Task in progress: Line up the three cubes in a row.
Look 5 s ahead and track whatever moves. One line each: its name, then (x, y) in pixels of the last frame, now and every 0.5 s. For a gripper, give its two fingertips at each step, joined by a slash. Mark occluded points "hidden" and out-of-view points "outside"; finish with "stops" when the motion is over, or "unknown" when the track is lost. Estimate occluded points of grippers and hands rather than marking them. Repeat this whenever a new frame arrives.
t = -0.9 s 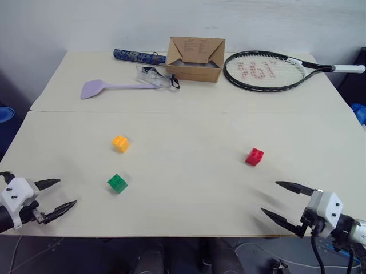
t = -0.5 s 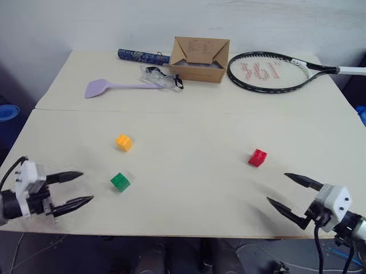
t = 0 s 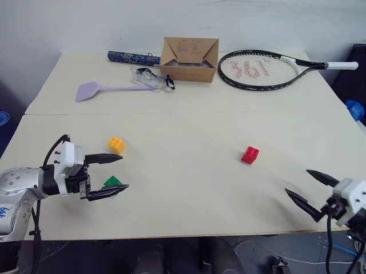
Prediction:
red toy brick: (250, 155) (253, 156) (249, 155) (214, 175) (213, 174) (213, 174) (215, 174) (217, 174) stops
green toy brick: (113, 186) (115, 184) (115, 184) (116, 184) (115, 184) (115, 184) (116, 184) (128, 186) (167, 177) (185, 170) (180, 175)
yellow toy brick: (117, 146) (120, 144) (118, 144) (120, 144) (118, 144) (118, 144) (119, 144) (123, 143) (125, 142) stops
left gripper: (123, 158)/(129, 185) (133, 152)/(138, 182) (133, 157)/(137, 187) (136, 164)/(139, 194) (127, 164)/(133, 193) (58, 187)/(74, 204) (96, 177)/(112, 191) (126, 179)/(137, 191) (168, 172)/(172, 184) (186, 165)/(188, 178) (181, 170)/(182, 183)
right gripper: (306, 170)/(285, 188) (264, 144)/(253, 164) (249, 150)/(244, 160) (213, 168)/(213, 182) (207, 155)/(211, 182) (249, 152)/(242, 179) (232, 163)/(229, 196) (230, 167)/(226, 200) (249, 170)/(243, 201) (264, 174)/(254, 203) (264, 171)/(254, 201)

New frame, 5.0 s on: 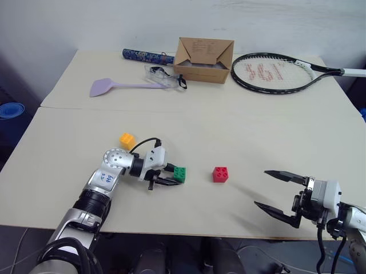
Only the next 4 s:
yellow toy brick: (128, 141) (124, 142) (122, 143) (121, 143) (121, 145) (124, 156) (131, 168) (133, 171) (136, 174)
left gripper: (181, 170)/(182, 183) (166, 170)/(168, 192) (146, 156)/(154, 175) (126, 140)/(142, 152) (118, 134)/(136, 142) (126, 148)/(134, 160) (137, 163)/(137, 176) (125, 166)/(125, 184) (112, 170)/(113, 191)
right gripper: (264, 171)/(254, 201) (258, 169)/(249, 199) (249, 164)/(240, 193) (239, 157)/(230, 186) (234, 153)/(224, 182) (240, 152)/(231, 182) (246, 153)/(238, 183) (252, 153)/(244, 183) (258, 153)/(250, 183)

